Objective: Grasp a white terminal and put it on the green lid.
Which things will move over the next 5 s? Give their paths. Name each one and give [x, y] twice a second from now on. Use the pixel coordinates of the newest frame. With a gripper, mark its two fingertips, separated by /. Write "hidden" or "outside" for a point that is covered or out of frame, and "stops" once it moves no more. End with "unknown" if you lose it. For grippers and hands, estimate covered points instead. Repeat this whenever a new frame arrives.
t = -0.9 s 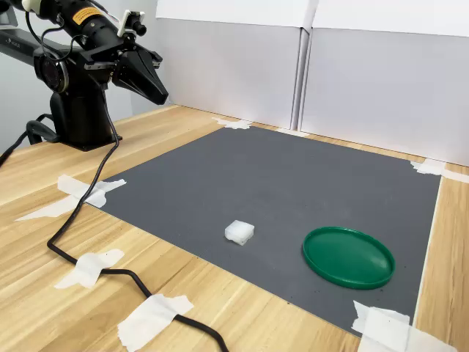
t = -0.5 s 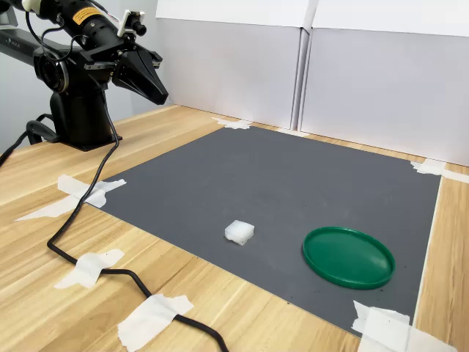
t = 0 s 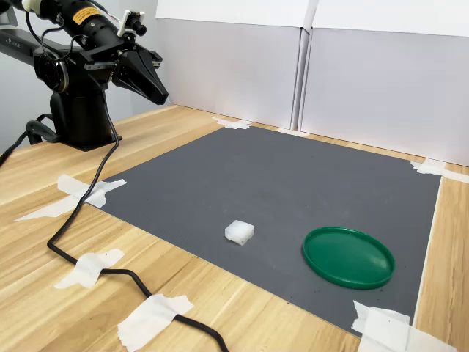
white plastic terminal: [240, 232] [240, 232] [240, 232] [240, 232] [240, 232] [240, 232] [240, 232] [240, 232] [241, 231] [242, 229] [267, 228]
black robot gripper: [162, 100]/[166, 98] [162, 100]/[166, 98] [162, 100]/[166, 98] [163, 71]/[167, 67] [168, 69]/[173, 66] [183, 108]/[196, 99] [209, 174]/[230, 150] [225, 226]/[247, 194] [228, 239]/[247, 211] [231, 238]/[247, 216] [258, 238]/[269, 219]

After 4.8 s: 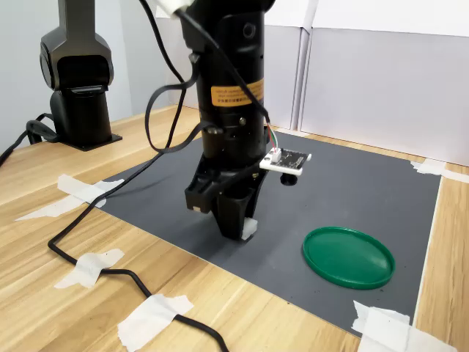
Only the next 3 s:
white plastic terminal: [243, 227] [302, 228] [347, 231] [344, 242] [341, 252] stops
black robot gripper: [233, 237]/[246, 219] [295, 239]/[303, 220] [339, 222]/[344, 205] [317, 136]/[323, 124] [295, 49]/[302, 43] [227, 70]/[233, 65] [160, 92]/[163, 88]

